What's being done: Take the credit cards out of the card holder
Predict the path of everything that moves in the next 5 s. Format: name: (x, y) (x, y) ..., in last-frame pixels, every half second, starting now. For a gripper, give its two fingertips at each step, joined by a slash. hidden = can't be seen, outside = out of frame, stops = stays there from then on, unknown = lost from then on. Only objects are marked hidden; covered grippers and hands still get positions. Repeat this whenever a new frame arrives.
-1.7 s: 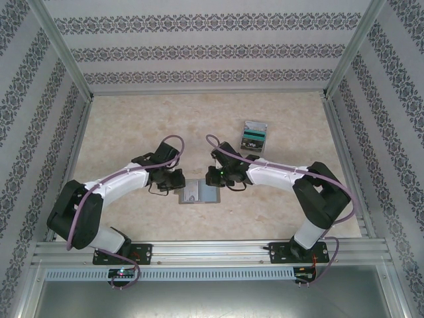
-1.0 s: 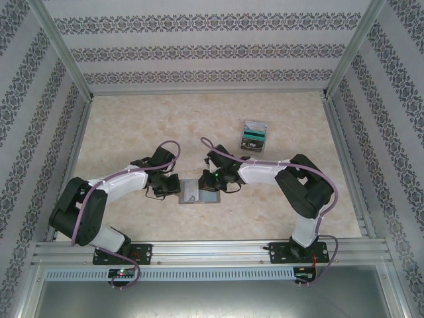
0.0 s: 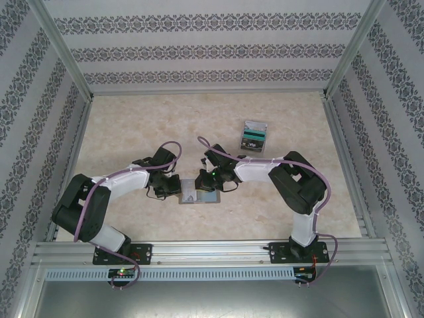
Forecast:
white credit card: (190, 191) (191, 191) (192, 190) (192, 190) (194, 190) (197, 189) (196, 189) (196, 189) (205, 185) (213, 182) (228, 158)
robot's left gripper: (169, 187)/(170, 187) (169, 187)/(169, 187) (169, 187)/(169, 187) (169, 187)/(169, 187) (169, 187)/(169, 187) (169, 187)/(169, 187) (169, 187)/(169, 187) (169, 187)/(169, 187) (170, 187)/(170, 187) (170, 186)/(170, 186) (168, 172)/(175, 171)
robot's right gripper: (195, 190)/(196, 190) (201, 188)/(201, 188) (198, 189)/(200, 189) (196, 189)/(197, 190) (200, 190)/(200, 191) (202, 189)/(204, 189) (197, 189)/(199, 190) (202, 187)/(202, 187) (211, 186)/(211, 186) (216, 182)/(216, 182) (226, 157)/(227, 157)

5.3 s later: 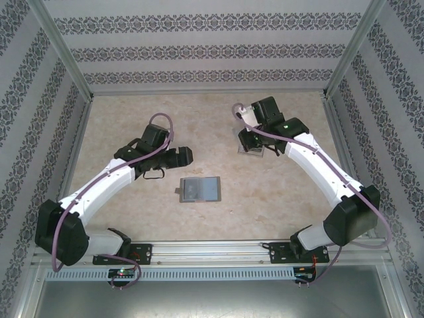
white credit card: (240, 135) hidden hidden hidden hidden hidden hidden (255, 127) stops
robot's left gripper: (158, 155)/(180, 152) (152, 151)/(176, 148) (152, 147)/(176, 145) (149, 147)/(173, 144) (146, 147)/(170, 144) (146, 149)/(170, 146) (156, 160)/(177, 157) (166, 174)/(179, 171) (175, 180)/(185, 178) (176, 183)/(186, 182) (178, 185)/(188, 184)
robot's right gripper: (241, 139)/(241, 138) (250, 123)/(251, 123) (252, 126)/(252, 126) (252, 129)/(252, 129) (257, 124)/(258, 122) (264, 118)/(265, 117) (243, 135)/(244, 135) (224, 179)/(224, 179) (219, 189)/(220, 189) stops

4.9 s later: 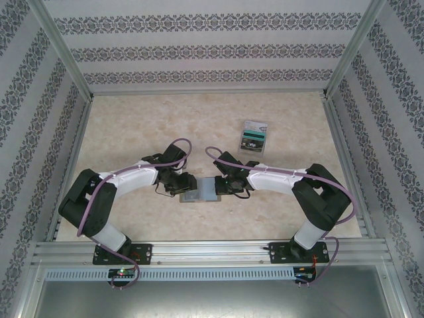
robot's left gripper: (177, 185)/(187, 184) (183, 185)/(195, 183) (188, 182)/(201, 181) (201, 178)/(211, 177) (178, 175)/(183, 175) (175, 184)/(177, 183) stops
robot's right gripper: (219, 191)/(219, 191) (219, 191)/(219, 191) (219, 191)/(219, 191) (223, 188)/(223, 188) (210, 184)/(210, 184) (199, 189)/(200, 189) stops

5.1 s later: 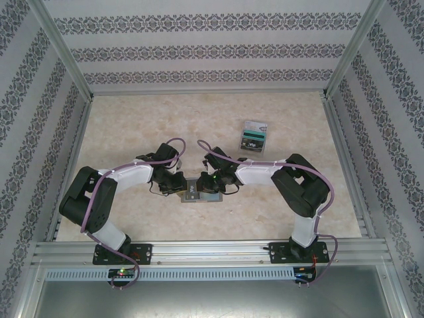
robot's right gripper: (197, 191)/(200, 192) (200, 190)/(200, 191) (205, 187)/(206, 187) (198, 189)/(202, 189) (197, 190)/(200, 191) (197, 191)/(198, 191) (203, 189)/(203, 189) (202, 190)/(204, 191) (198, 189)/(201, 190) (200, 189)/(200, 190) (207, 189)/(207, 189)

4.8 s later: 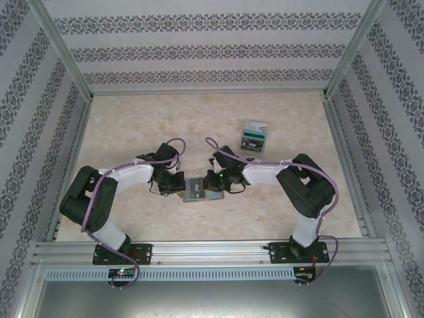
black VIP card: (197, 188) (205, 188) (220, 175) (235, 163) (249, 150) stops
robot's left gripper: (175, 186)/(175, 186) (175, 186)/(175, 186) (174, 184)/(175, 184) (169, 157)/(185, 155) (157, 148)/(181, 145) (153, 147)/(177, 145) (151, 148)/(175, 145) (150, 148)/(175, 145) (149, 149)/(174, 146) (154, 161)/(174, 157) (168, 174)/(181, 171)
robot's right gripper: (203, 189)/(204, 189) (212, 189)/(212, 189) (220, 178)/(220, 178) (238, 154)/(238, 154) (251, 143)/(251, 143) (250, 142)/(250, 142) (251, 143)/(251, 143) (253, 143)/(255, 139) (255, 133)/(256, 131) (233, 152)/(233, 152) (225, 183)/(225, 183)

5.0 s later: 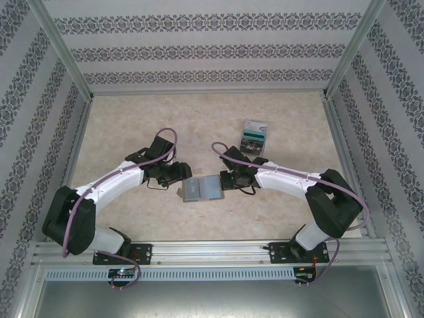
robot's left gripper: (168, 174)/(181, 171) (175, 182)/(185, 180) (175, 186)/(185, 184) (180, 185)/(189, 183) (180, 182)/(200, 179) (176, 180)/(198, 178) (175, 180)/(196, 178) (178, 181)/(198, 179) (180, 181)/(201, 179) (175, 177)/(197, 176) (174, 180)/(180, 180)
robot's right gripper: (225, 184)/(225, 184) (222, 191)/(223, 191) (222, 192)/(222, 192) (222, 192)/(222, 192) (221, 192)/(222, 192) (221, 192)/(222, 192) (221, 192)/(222, 192) (221, 192)/(222, 192) (221, 192)/(222, 192) (221, 189)/(222, 189) (203, 178)/(204, 178)

